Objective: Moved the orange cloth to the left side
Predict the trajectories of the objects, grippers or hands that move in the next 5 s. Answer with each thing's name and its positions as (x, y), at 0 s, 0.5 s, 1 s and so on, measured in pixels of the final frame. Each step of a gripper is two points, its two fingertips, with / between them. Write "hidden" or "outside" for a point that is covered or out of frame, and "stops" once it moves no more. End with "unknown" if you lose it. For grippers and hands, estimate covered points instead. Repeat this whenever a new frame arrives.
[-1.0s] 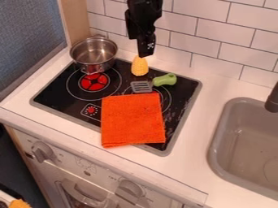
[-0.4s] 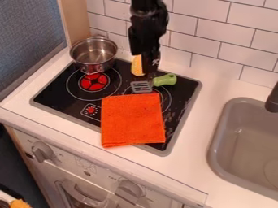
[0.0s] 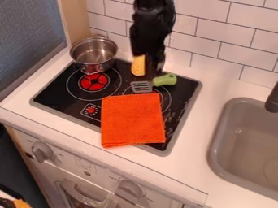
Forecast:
orange cloth: (132, 120) (132, 120) (133, 120) (132, 118) (116, 111) (90, 101) (77, 97) (67, 96) stops
black robot gripper: (155, 78)/(151, 74) (141, 117)/(137, 113) (142, 128)/(138, 124) (141, 129)/(137, 125) (124, 121)/(120, 117) (98, 108)/(94, 104) (84, 103)/(81, 99) (73, 101)/(70, 97) (73, 83)/(69, 79) (71, 74)/(68, 70) (70, 64)/(66, 61)

